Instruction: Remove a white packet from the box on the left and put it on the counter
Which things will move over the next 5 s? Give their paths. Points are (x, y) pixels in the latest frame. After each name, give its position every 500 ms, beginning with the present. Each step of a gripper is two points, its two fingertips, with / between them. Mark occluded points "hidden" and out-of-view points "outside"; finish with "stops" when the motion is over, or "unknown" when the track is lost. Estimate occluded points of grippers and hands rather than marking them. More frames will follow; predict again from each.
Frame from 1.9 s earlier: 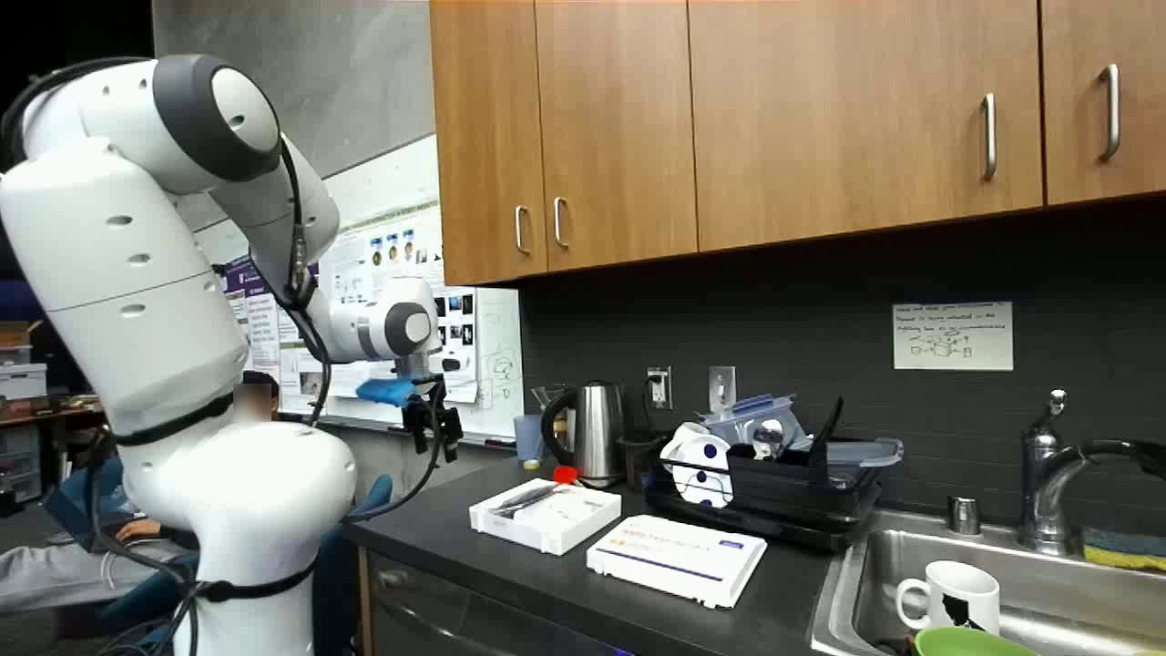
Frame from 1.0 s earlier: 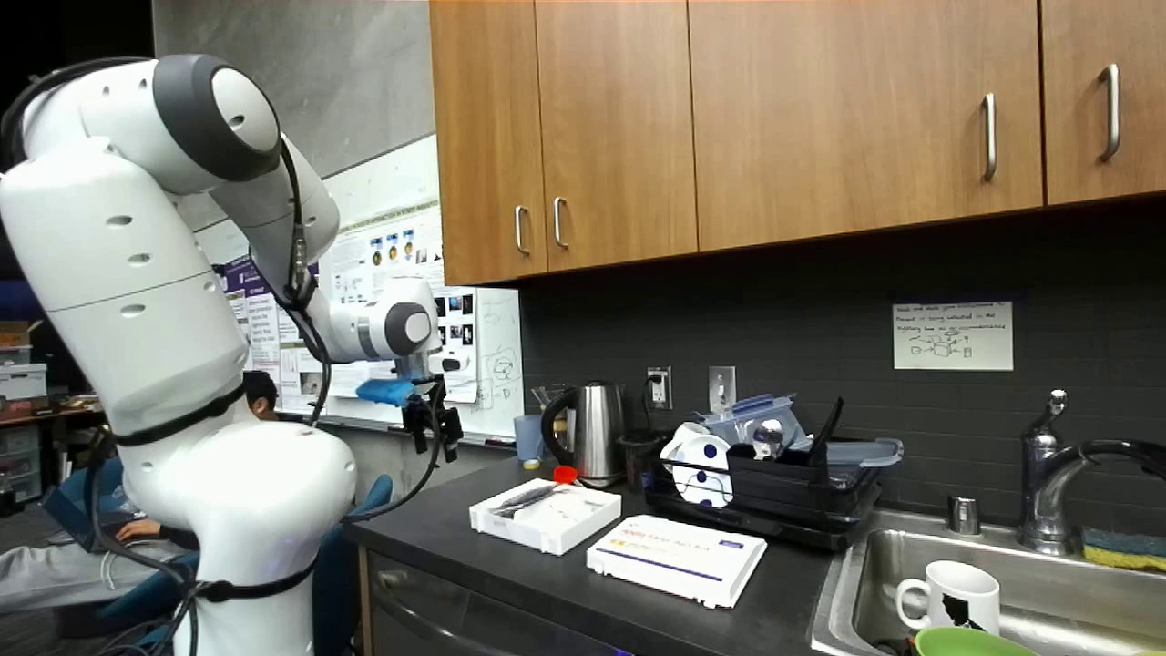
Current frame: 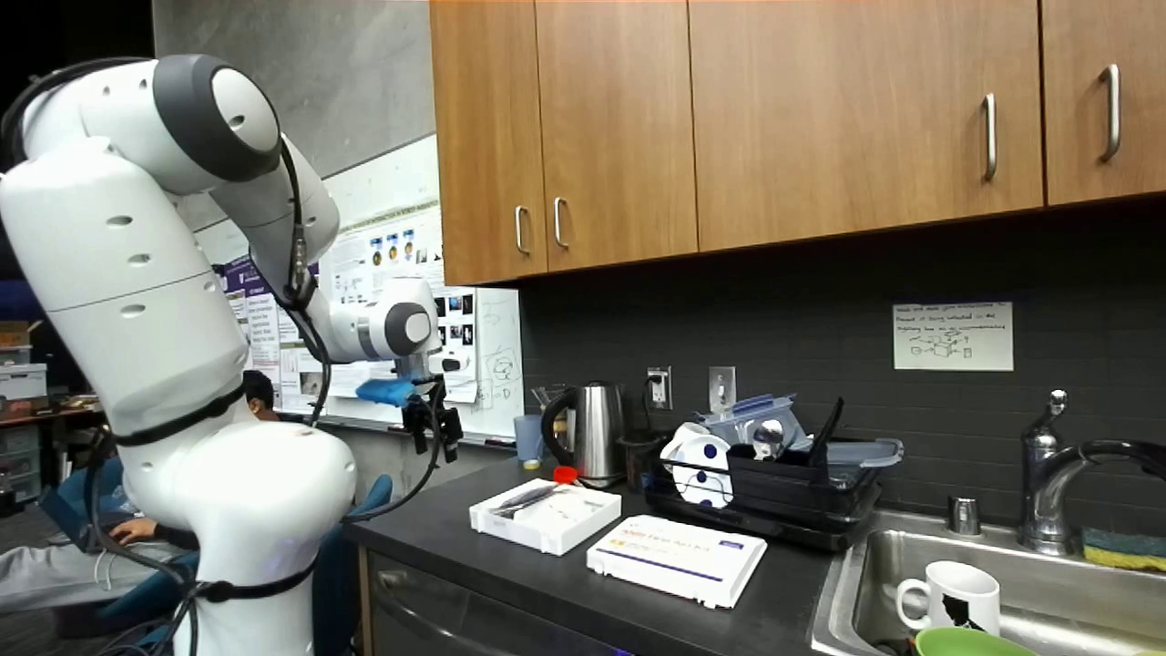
gripper: (453, 461)/(425, 454) (453, 461)/(425, 454) (453, 461)/(425, 454) (453, 461)/(425, 454) (453, 461)/(425, 454) (453, 461)/(425, 454) (453, 461)/(426, 454) (476, 459)/(450, 451) (503, 453)/(477, 444) (528, 448)/(500, 438) (532, 458)/(504, 443)

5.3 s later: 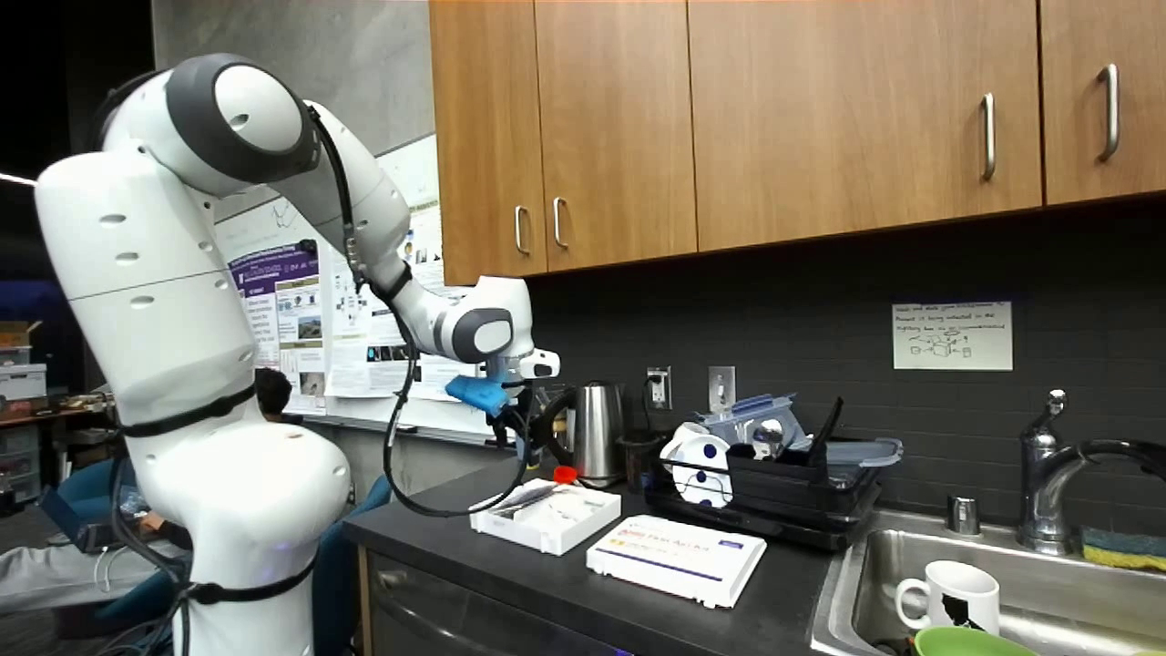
white packet: (527, 499) (527, 499) (527, 499) (527, 499) (527, 499) (527, 499) (527, 499) (526, 498) (525, 496) (521, 482) (513, 460)
gripper: (534, 465)/(505, 450) (539, 475)/(510, 459) (539, 476)/(510, 460) (539, 482)/(510, 465) (542, 488)/(511, 470) (546, 490)/(514, 472) (543, 497)/(515, 479) (530, 495)/(521, 489) (524, 492)/(524, 492) (519, 478)/(519, 478) (509, 458)/(509, 458)

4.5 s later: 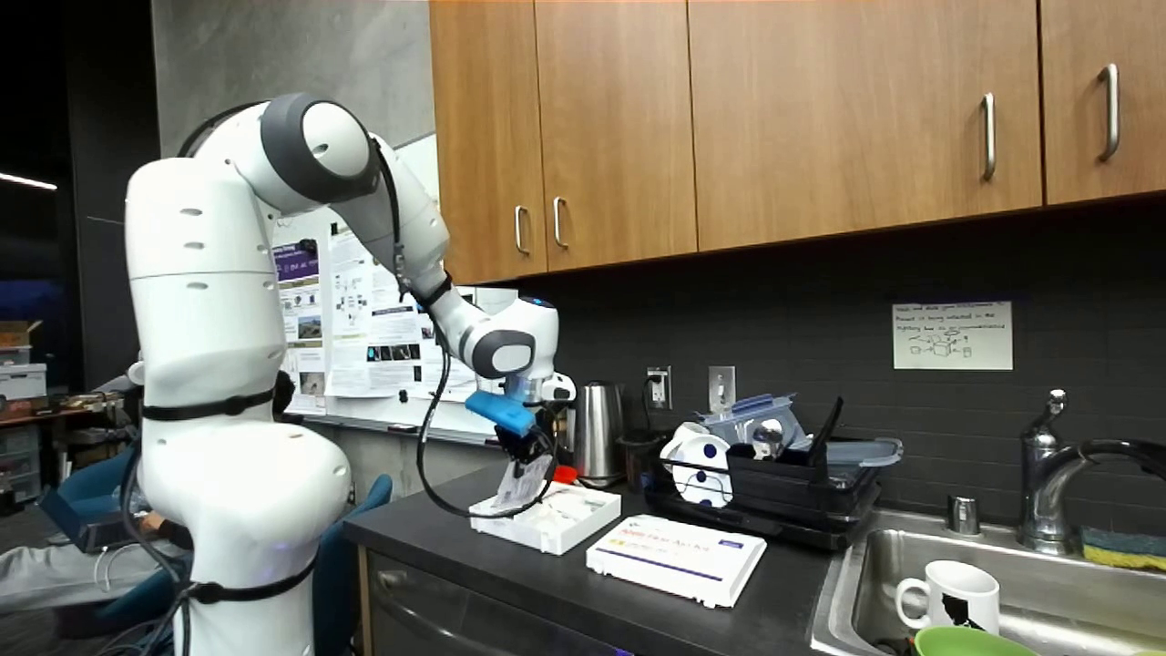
white packet: (521, 481) (513, 459) (492, 456) (470, 454) (451, 468) (440, 488) (437, 499) (436, 505) stops
gripper: (519, 477)/(518, 477) (509, 457)/(508, 457) (488, 447)/(488, 447) (465, 452)/(465, 451) (447, 465)/(447, 465) (439, 483)/(439, 483) (443, 493)/(442, 492) (459, 497)/(443, 489) (487, 488)/(454, 477) (493, 483)/(462, 472) (499, 479)/(471, 472)

